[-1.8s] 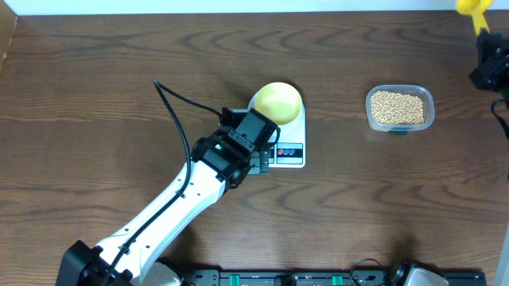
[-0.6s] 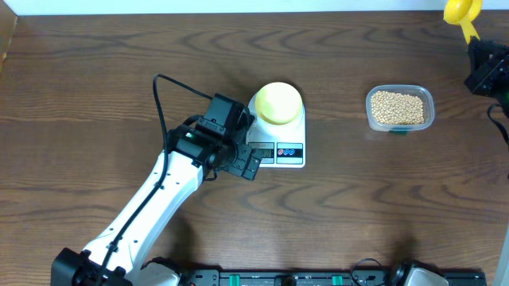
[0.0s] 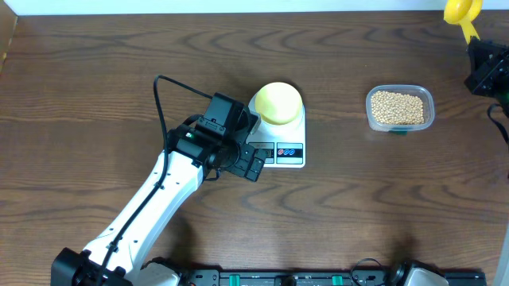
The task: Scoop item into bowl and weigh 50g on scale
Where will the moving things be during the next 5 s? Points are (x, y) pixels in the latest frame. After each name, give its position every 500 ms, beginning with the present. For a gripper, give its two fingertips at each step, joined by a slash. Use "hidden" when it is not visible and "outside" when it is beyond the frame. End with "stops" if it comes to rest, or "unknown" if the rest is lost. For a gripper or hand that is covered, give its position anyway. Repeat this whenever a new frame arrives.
yellow measuring scoop: (464, 16) (464, 16) (459, 21) (462, 28) (477, 38) (468, 66) (447, 87) (420, 100) (404, 106) (399, 107) (397, 107)
robot's right gripper: (473, 43)/(473, 43) (473, 43)/(473, 43) (468, 50)/(468, 50) (470, 60)/(470, 60) (475, 72)/(475, 72) (473, 87)/(473, 87) (453, 104)/(453, 104) (423, 114)/(423, 114) (407, 117)/(407, 117) (406, 119)/(406, 119) (401, 123)/(401, 123)

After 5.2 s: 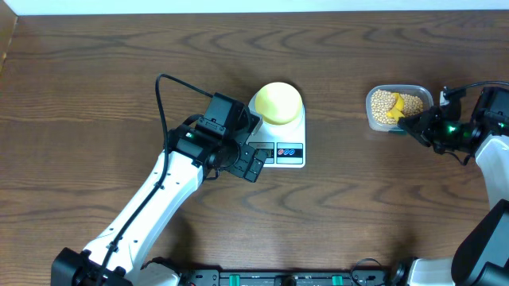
yellow measuring scoop: (395, 107) (398, 107) (414, 107) (419, 98) (418, 89) (375, 91) (378, 87) (380, 82) (368, 78) (335, 79) (305, 87)
robot's right gripper: (400, 122)/(400, 122) (412, 122)/(412, 122) (432, 125)/(432, 125) (439, 122)/(439, 122) (437, 116)/(437, 116) (401, 114)/(401, 114) (403, 108)/(403, 108) (404, 107)/(404, 107) (393, 102)/(393, 102) (357, 93)/(357, 93) (317, 98)/(317, 98)

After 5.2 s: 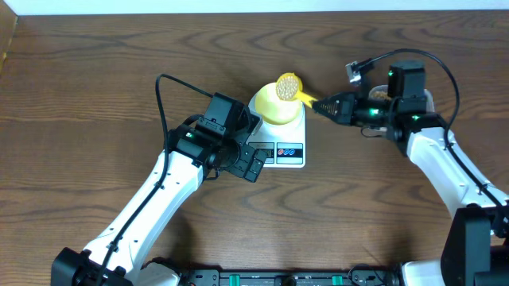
yellow measuring scoop: (293, 90) (289, 92) (289, 93) (290, 87) (288, 83) (293, 82) (357, 53) (402, 58) (442, 60) (438, 78) (419, 99)
robot's right gripper: (313, 106)/(313, 106) (304, 109)/(304, 109) (308, 109)/(308, 109) (305, 109)/(305, 109) (308, 104)/(308, 104) (299, 108)/(299, 108) (387, 82)/(387, 82) (439, 85)/(439, 85) (442, 86)/(442, 86) (438, 103)/(438, 103) (422, 120)/(422, 120)

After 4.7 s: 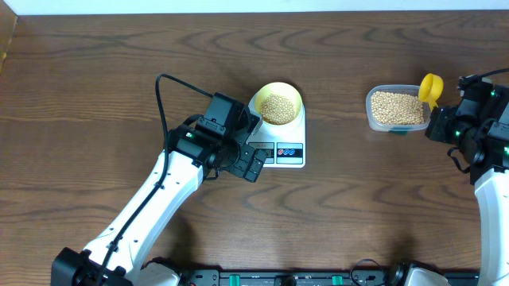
yellow measuring scoop: (430, 91) (412, 104) (399, 105) (391, 105) (395, 105) (407, 104) (423, 98) (399, 87) (335, 69) (289, 76) (292, 80)
robot's right gripper: (434, 112)/(434, 112) (419, 122)/(419, 122) (399, 123)/(399, 123) (396, 122)/(396, 122) (401, 122)/(401, 122) (421, 123)/(421, 123) (440, 120)/(440, 120) (420, 112)/(420, 112) (357, 89)/(357, 89) (313, 96)/(313, 96) (312, 100)/(312, 100)

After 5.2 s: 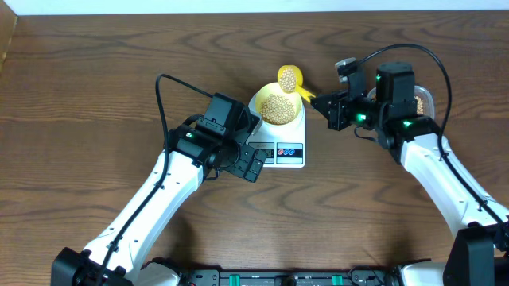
yellow measuring scoop: (293, 82) (290, 86) (287, 90) (285, 92) (284, 92) (282, 91) (386, 35) (406, 23) (425, 11) (411, 17) (289, 80)
robot's right gripper: (311, 101)/(311, 101) (304, 105)/(304, 105) (305, 109)/(305, 109) (305, 110)/(305, 110) (304, 111)/(304, 111) (302, 110)/(302, 110) (395, 66)/(395, 66) (458, 69)/(458, 69) outside (395, 43)/(395, 43) (305, 102)/(305, 102)

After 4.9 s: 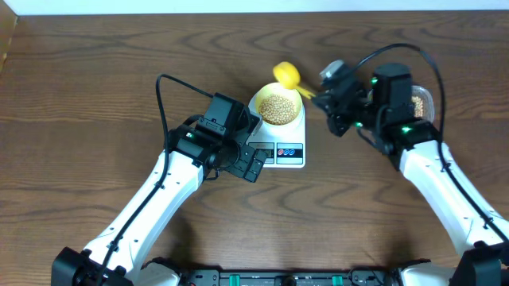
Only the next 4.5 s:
yellow measuring scoop: (290, 78) (282, 91) (280, 97) (279, 104) (273, 106) (279, 102) (303, 87) (336, 64) (371, 52) (394, 54)
robot's right gripper: (312, 98)/(312, 98) (302, 108)/(302, 108) (300, 115)/(300, 115) (299, 120)/(299, 120) (293, 122)/(293, 122) (299, 119)/(299, 119) (313, 107)/(313, 107) (352, 86)/(352, 86) (390, 74)/(390, 74) (413, 92)/(413, 92)

